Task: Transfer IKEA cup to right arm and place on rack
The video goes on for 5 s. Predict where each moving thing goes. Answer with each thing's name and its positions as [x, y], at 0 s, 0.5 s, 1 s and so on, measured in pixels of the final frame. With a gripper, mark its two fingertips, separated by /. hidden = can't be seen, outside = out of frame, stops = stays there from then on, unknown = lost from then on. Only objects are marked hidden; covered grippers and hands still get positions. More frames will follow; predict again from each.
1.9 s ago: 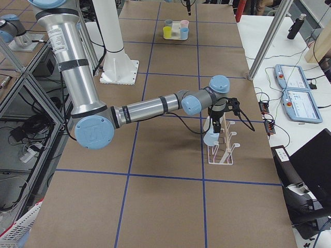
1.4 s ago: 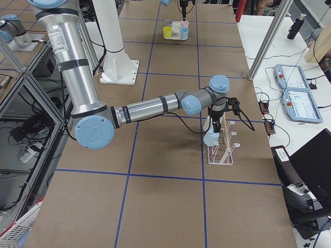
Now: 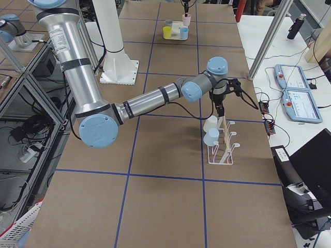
pink cup: [187, 20] [186, 20] [185, 21] [184, 21] [175, 17] [166, 12] [165, 11] [165, 13] stops
robot's left gripper: [187, 17]/[187, 17] [189, 12]/[189, 12] [190, 12]/[190, 12] [183, 20]/[184, 20] [169, 22]/[169, 22] [163, 18]/[163, 17] [161, 17]/[162, 16] [162, 18]/[162, 18] stops
robot's right gripper: [215, 101]/[220, 115] [210, 74]/[211, 88] [200, 54]/[199, 69] [186, 39]/[184, 54] [174, 29]/[172, 44] [168, 19]/[168, 34] [166, 11]/[165, 26] [163, 10]/[163, 24] [163, 11]/[163, 25] stops

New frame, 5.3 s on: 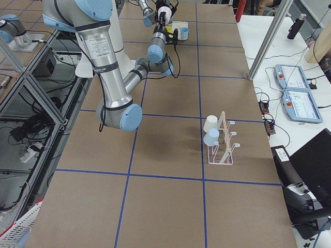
pink cup: [164, 14] [178, 38] [190, 63] [202, 90] [212, 116] [214, 133] [218, 137] [220, 139] [220, 140] [220, 141] [218, 143]
robot's left gripper: [160, 21]/[165, 14] [175, 22]/[181, 10] [188, 23]/[193, 14] [191, 25]/[196, 20] stops
robot's right gripper: [165, 13]/[164, 23] [175, 32]/[175, 42] [195, 55]/[195, 67] [209, 79]/[209, 92] [207, 109]/[209, 121] [212, 124]/[215, 135] [216, 128]/[220, 140] [221, 131]/[224, 143] [221, 131]/[224, 143] [219, 132]/[221, 144] [217, 135]/[220, 146]

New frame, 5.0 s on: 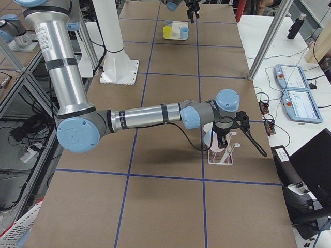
robot's left gripper: [193, 23]/[198, 19] [194, 24]/[198, 19] [194, 24]/[198, 19] [194, 24]/[198, 19] [195, 22]/[199, 18] [193, 19]/[194, 19] [187, 13]/[186, 17] [177, 11]/[175, 16] [173, 14]/[171, 19] [170, 19]/[168, 23] [169, 24]/[168, 26]
robot's right gripper: [217, 135]/[220, 146] [215, 137]/[217, 149] [213, 139]/[216, 150] [213, 139]/[215, 150] [213, 135]/[216, 150] [217, 130]/[221, 145] [218, 126]/[222, 141] [218, 120]/[222, 135] [217, 117]/[221, 132] stops

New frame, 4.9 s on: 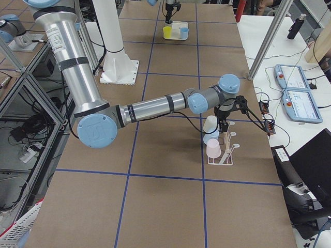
grey cup: [169, 25] [174, 20] [179, 15] [182, 14] [183, 17] [184, 21] [182, 20] [178, 16] [174, 13] [171, 12] [170, 12]
robot's left gripper: [169, 22]/[168, 25] [167, 24]/[167, 25] [175, 17]/[175, 17] [186, 12]/[186, 12] [190, 17]/[190, 17] [184, 28]/[184, 27] [181, 26]/[182, 25] [174, 22]/[175, 21] [169, 18]/[170, 17] [167, 17]/[168, 17] [166, 18]/[167, 17]
robot's right gripper: [217, 116]/[221, 131] [217, 114]/[221, 128] [218, 104]/[221, 118] [213, 79]/[212, 93] [206, 53]/[203, 68] [193, 36]/[191, 52] [181, 25]/[180, 40] [175, 15]/[174, 30] [173, 11]/[173, 26] [173, 8]/[172, 24] [173, 8]/[172, 23]

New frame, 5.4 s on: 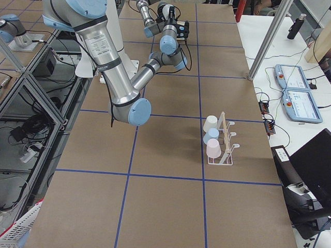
grey cup: [169, 12] [170, 12] [178, 22] [197, 49] [215, 71] [232, 92] [241, 106] [239, 112] [237, 115] [236, 117] [234, 120]
robot's left gripper: [165, 18]/[166, 18] [165, 20]/[172, 13] [173, 24]/[181, 11] [189, 23]/[195, 10] [198, 26]/[202, 17] [202, 24]/[205, 19] stops
robot's right gripper: [173, 8]/[172, 21] [173, 9]/[172, 20] [179, 16]/[178, 27] [200, 47]/[201, 58] [226, 68]/[227, 79] [238, 89]/[240, 99] [246, 102]/[247, 112] [242, 108]/[243, 118] [240, 109]/[241, 119] [238, 111]/[240, 122] [237, 113]/[238, 123]

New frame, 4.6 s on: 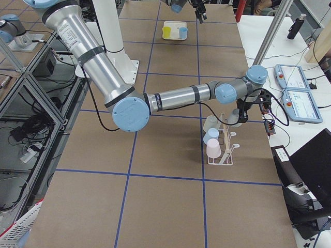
grey cup: [235, 118] [234, 121] [232, 123] stops
yellow cup: [167, 33] [167, 33] [167, 33] [167, 33] [167, 33] [167, 33] [167, 33] [167, 33] [169, 31] [174, 27] [179, 23]
robot's left gripper: [202, 24]/[206, 20] [200, 23]/[203, 20] [195, 19]/[195, 19] [186, 13]/[185, 16] [174, 20]/[174, 24] [168, 27]/[167, 31] [166, 26]/[166, 30] [165, 28]/[165, 30] [165, 28]/[165, 28] [171, 21]/[171, 21] [179, 20]/[179, 20]
robot's right gripper: [238, 112]/[239, 122] [237, 113]/[238, 123] [236, 111]/[238, 125] [237, 108]/[239, 121] [238, 102]/[239, 116] [237, 100]/[239, 114] [237, 100]/[238, 113] [236, 101]/[237, 114] [236, 99]/[237, 113] [226, 78]/[224, 91] [200, 45]/[196, 58]

